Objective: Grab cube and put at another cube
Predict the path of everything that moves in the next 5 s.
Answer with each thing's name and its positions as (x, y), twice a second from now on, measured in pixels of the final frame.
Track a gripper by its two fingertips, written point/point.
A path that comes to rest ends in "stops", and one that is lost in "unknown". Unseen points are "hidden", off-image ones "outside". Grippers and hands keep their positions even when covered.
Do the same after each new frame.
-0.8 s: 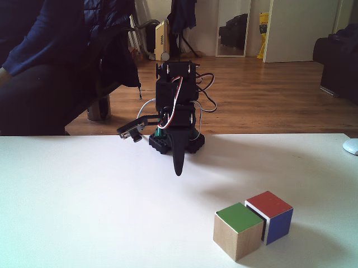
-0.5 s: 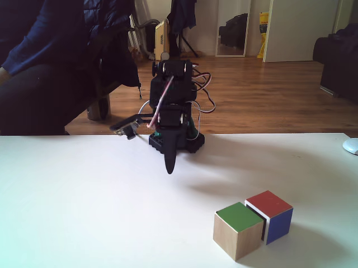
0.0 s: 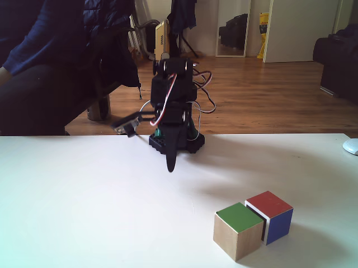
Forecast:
wooden cube with green top: (238, 231) (238, 231) (238, 231) (238, 231) (238, 231) (238, 231) (240, 231) (234, 227) (249, 190) (261, 163) (264, 171)
gripper: (171, 173)/(171, 173) (192, 155)/(197, 152) (206, 158)/(228, 164) (221, 191)/(259, 222) (233, 207)/(273, 242) (234, 221)/(271, 258) (232, 227)/(254, 250) (228, 224)/(248, 246) (246, 169)/(269, 181) (255, 161)/(277, 173) (260, 170)/(281, 185)

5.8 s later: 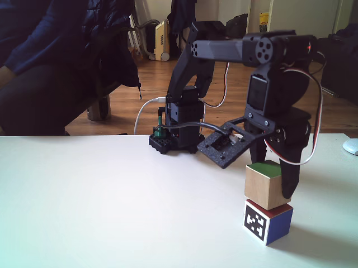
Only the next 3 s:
gripper: (264, 181)/(284, 197) (264, 184)/(284, 201) (263, 184)/(289, 208) (270, 176)/(303, 202) (238, 97)/(254, 90) (193, 110)/(193, 109) (187, 172)/(187, 172)

